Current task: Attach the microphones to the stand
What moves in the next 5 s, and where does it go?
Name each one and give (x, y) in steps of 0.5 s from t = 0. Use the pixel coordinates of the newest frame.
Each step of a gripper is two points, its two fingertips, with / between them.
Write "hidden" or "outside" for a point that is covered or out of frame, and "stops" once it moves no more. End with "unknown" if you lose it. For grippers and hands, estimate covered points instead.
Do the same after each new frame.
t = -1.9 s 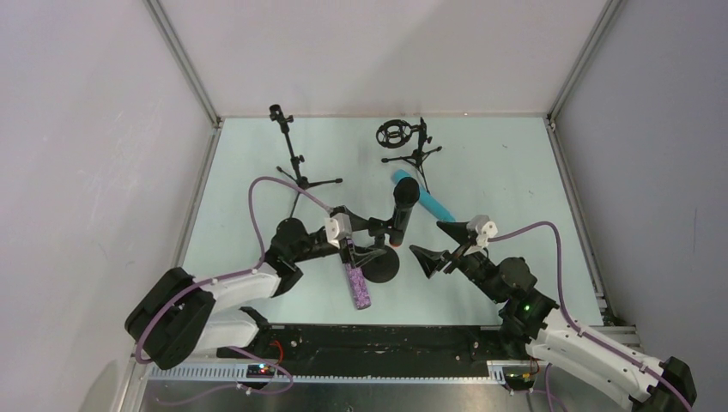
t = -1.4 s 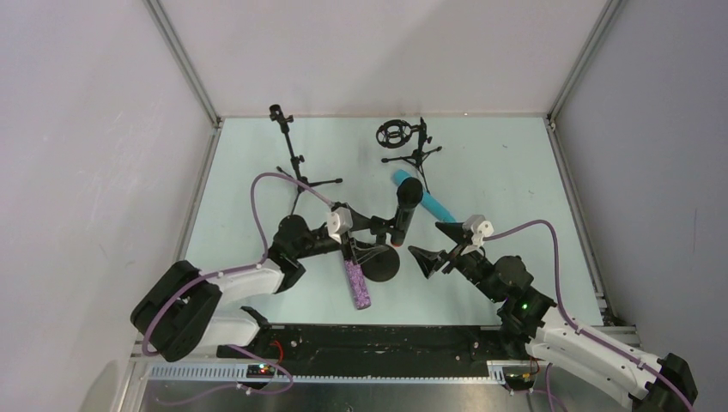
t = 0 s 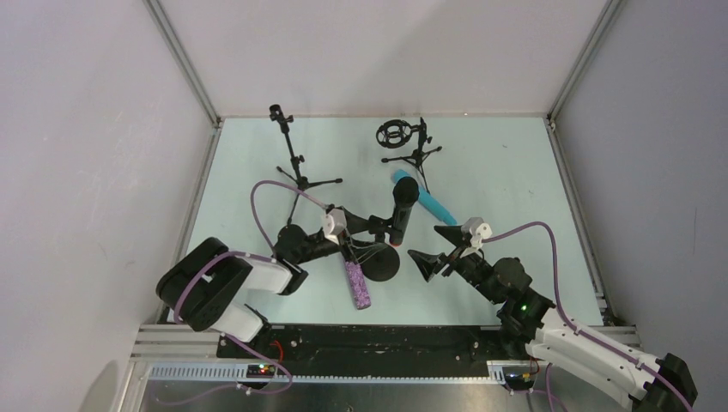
black microphone: (403, 209) (403, 209) (403, 209) (403, 208) (404, 207) (407, 210) (411, 213) (415, 209) (418, 205) (419, 200) (418, 195)
black round-base microphone stand: (381, 253) (381, 253) (381, 253) (381, 253) (382, 254) (388, 256) (397, 258) (398, 257) (399, 256) (397, 252) (393, 246)
robot's left gripper: (381, 224)/(387, 242) (383, 229)/(386, 239) (383, 220)/(389, 239) (387, 229)/(388, 235) (388, 230)/(389, 235) (391, 233)/(392, 239) (402, 238)/(403, 244) (408, 235)/(408, 242) (407, 233)/(408, 239) (403, 228)/(404, 235) (398, 228)/(400, 234)
robot's right gripper: (409, 249)/(433, 227) (409, 250)/(433, 228) (409, 252)/(433, 230) (409, 252)/(433, 230) (407, 256)/(431, 233) (402, 263)/(423, 237) (397, 268)/(415, 240) (396, 271)/(413, 245) (395, 274)/(412, 248) (393, 269)/(412, 245) (391, 267)/(411, 243)

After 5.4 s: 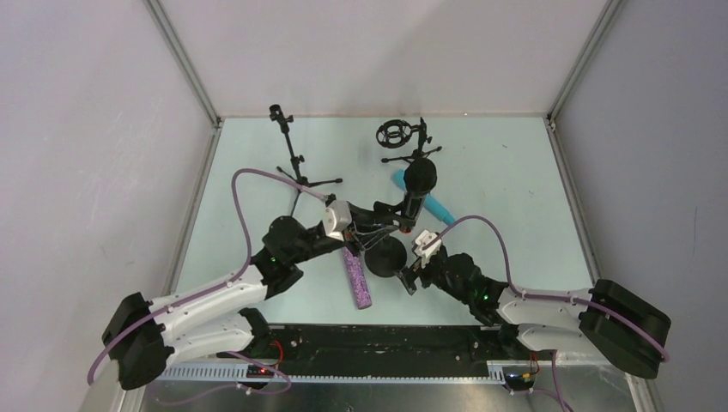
black microphone: (416, 191) (412, 182) (413, 181) (414, 179) (396, 160) (350, 141) (303, 123) (262, 106) (244, 94) (226, 82) (224, 79)
black round-base microphone stand: (390, 241) (391, 235) (392, 234) (390, 235) (376, 225) (345, 212) (315, 200) (286, 188) (268, 178) (250, 169) (245, 166)
robot's left gripper: (396, 217)/(398, 224) (394, 208)/(397, 214) (395, 207)/(397, 214) (396, 210)/(399, 216) (383, 192)/(387, 198) (356, 169)/(360, 174) (304, 157)/(310, 160) (270, 154)/(276, 155) (241, 148)/(247, 147) (220, 133)/(227, 132) (233, 127)/(239, 127)
robot's right gripper: (395, 270)/(415, 247) (398, 273)/(419, 250) (400, 264)/(422, 239) (393, 270)/(413, 244) (395, 268)/(415, 242) (397, 273)/(418, 247) (397, 277)/(418, 251) (399, 280)/(419, 254) stops

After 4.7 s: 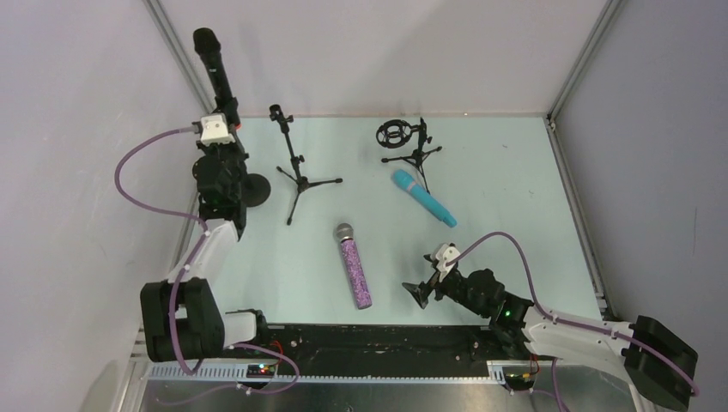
black microphone: (217, 76) (226, 83) (229, 90) (225, 91) stops
robot's left gripper: (224, 125)/(230, 124) (233, 129)/(239, 128) (234, 134)/(240, 134) (233, 136)/(239, 136) (219, 136)/(242, 133) (200, 137)/(236, 128) (203, 135)/(242, 130) (208, 123)/(253, 122) (250, 105)/(292, 119) (301, 101)/(331, 119) (317, 113)/(345, 128)
robot's right gripper: (403, 282)/(423, 257) (403, 282)/(423, 256) (403, 281)/(423, 256) (403, 280)/(424, 255) (403, 280)/(424, 254) (403, 280)/(424, 254) (403, 280)/(424, 254) (403, 280)/(424, 255) (402, 285)/(421, 260) (394, 270)/(416, 246) (392, 216)/(415, 209)

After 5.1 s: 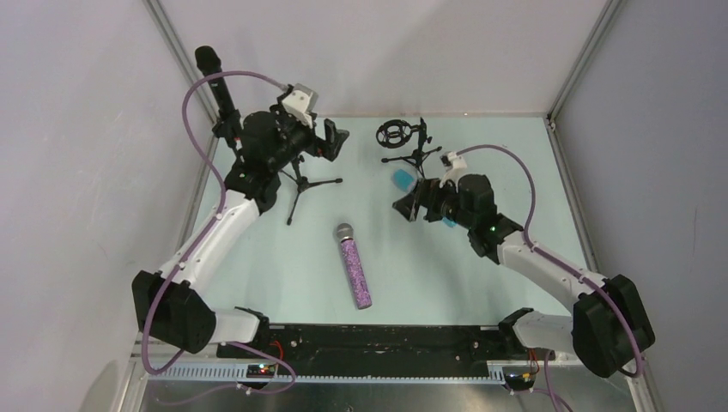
blue microphone: (423, 197) (423, 197) (423, 198) (423, 199) (433, 225) (455, 231) (460, 224) (449, 223) stops
robot's right gripper: (395, 204)/(418, 200) (414, 184)/(444, 184) (422, 208)/(450, 203) (423, 214)/(433, 212) (431, 241)/(441, 239) (449, 247)/(460, 249) (455, 237)/(465, 239) (449, 229)/(474, 233) (438, 194)/(465, 198) (425, 157)/(452, 163) (416, 126)/(439, 138)

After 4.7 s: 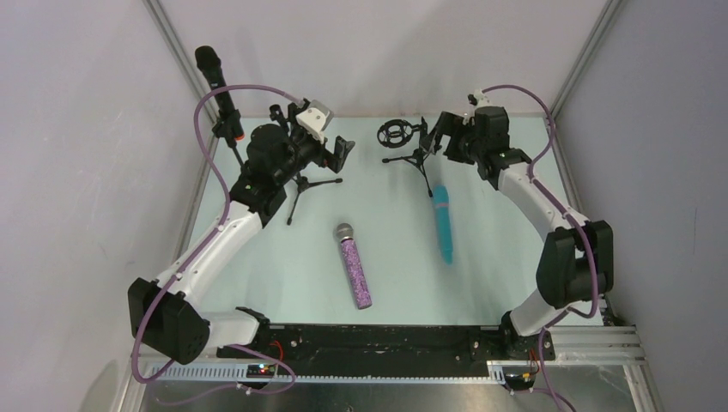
blue microphone: (444, 223) (444, 223) (444, 223) (444, 223) (444, 223) (444, 223) (449, 224) (456, 225) (464, 225) stops
black tripod stand with ring shock mount: (409, 147) (409, 147) (409, 147) (409, 147) (409, 147) (407, 149) (399, 164) (395, 178) (396, 188) (392, 200) (396, 205)
robot's right gripper: (422, 144)/(448, 150) (415, 121)/(436, 134) (399, 138)/(419, 151) (393, 134)/(407, 151) (391, 130)/(398, 144) (391, 137)/(395, 146) (383, 151)/(388, 160) (377, 172)/(382, 180) (379, 179)/(385, 187) (374, 192)/(381, 198) (382, 200)/(389, 205)

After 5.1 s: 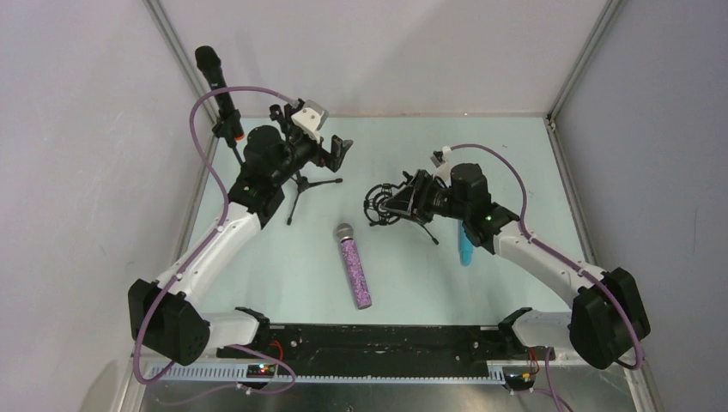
robot's left gripper: (322, 119)/(352, 140) (322, 119)/(352, 140) (322, 119)/(352, 140) (322, 119)/(351, 140) (322, 120)/(351, 142) (312, 130)/(343, 150) (303, 210)/(331, 211) (319, 240)/(346, 238) (325, 250)/(354, 249) (332, 248)/(356, 247) (333, 249)/(350, 249)
robot's right gripper: (383, 205)/(390, 210) (386, 205)/(393, 211) (386, 202)/(397, 212) (389, 205)/(402, 215) (399, 208)/(414, 216) (411, 228)/(430, 232) (417, 240)/(438, 243) (419, 242)/(440, 245) (420, 245)/(441, 248) stops

